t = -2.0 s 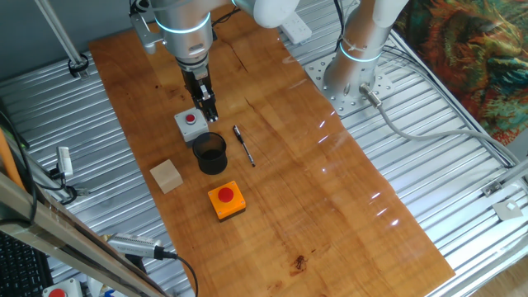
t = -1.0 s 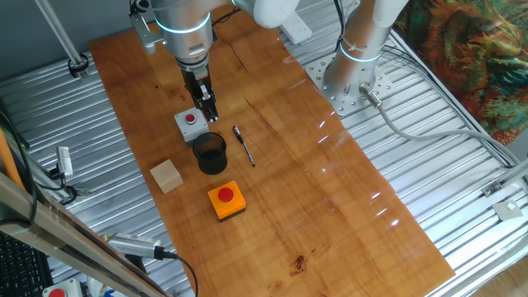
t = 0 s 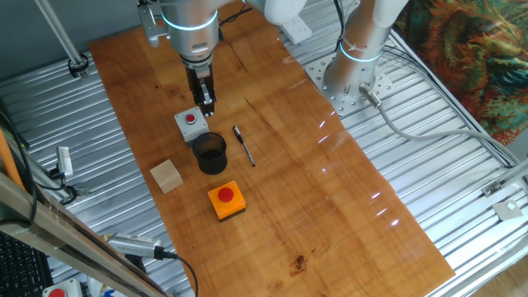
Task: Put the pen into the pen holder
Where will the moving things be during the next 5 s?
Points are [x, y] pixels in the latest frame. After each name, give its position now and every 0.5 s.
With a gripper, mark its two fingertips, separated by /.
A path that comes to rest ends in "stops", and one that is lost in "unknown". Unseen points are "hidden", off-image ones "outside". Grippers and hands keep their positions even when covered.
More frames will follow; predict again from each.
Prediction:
gripper: [206, 115]/[201, 102] [204, 110]/[204, 108] [204, 108]/[204, 108] [205, 107]/[205, 107] [210, 106]/[210, 106] [222, 106]/[222, 106] [224, 109]/[224, 109] [226, 112]/[226, 112] [227, 117]/[227, 117] [232, 120]/[225, 122] [240, 121]/[232, 124]

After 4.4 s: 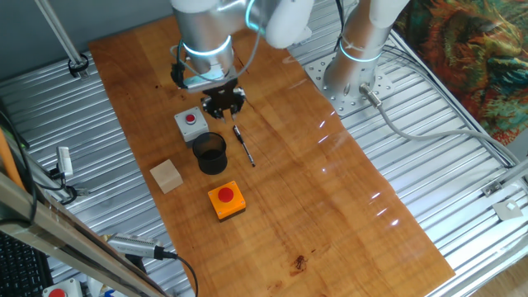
black and silver pen: [243, 145] [243, 145] [243, 145] [243, 145] [241, 144] [240, 143] [239, 137] [238, 127] [218, 119] [202, 124] [197, 129]
gripper: [231, 119]/[225, 121] [239, 121]/[232, 123] [243, 129]/[230, 132] [244, 137]/[232, 141] [243, 137]/[233, 140] [238, 135]/[235, 136] [239, 124]/[235, 125] [237, 113]/[233, 114] [221, 104]/[217, 105] [200, 108]/[196, 108] [197, 113]/[193, 113]

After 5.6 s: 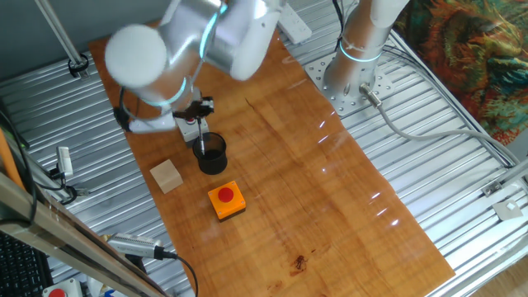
gripper: [201, 116]/[197, 116] [206, 118]/[202, 119] [207, 118]/[203, 118] [208, 124]/[204, 124] [209, 125]/[206, 125] [211, 124]/[207, 124] [212, 124]/[208, 125] [211, 125]/[207, 126] [212, 125]/[208, 126] [217, 123]/[202, 126] [222, 120]/[201, 123]

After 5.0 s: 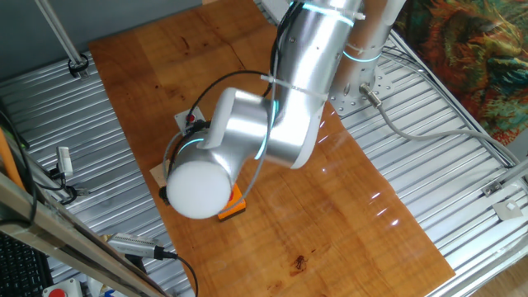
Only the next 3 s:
gripper: [222, 120]/[201, 123] [220, 116]/[205, 116] [217, 108]/[203, 104] [204, 99]/[199, 95] stops

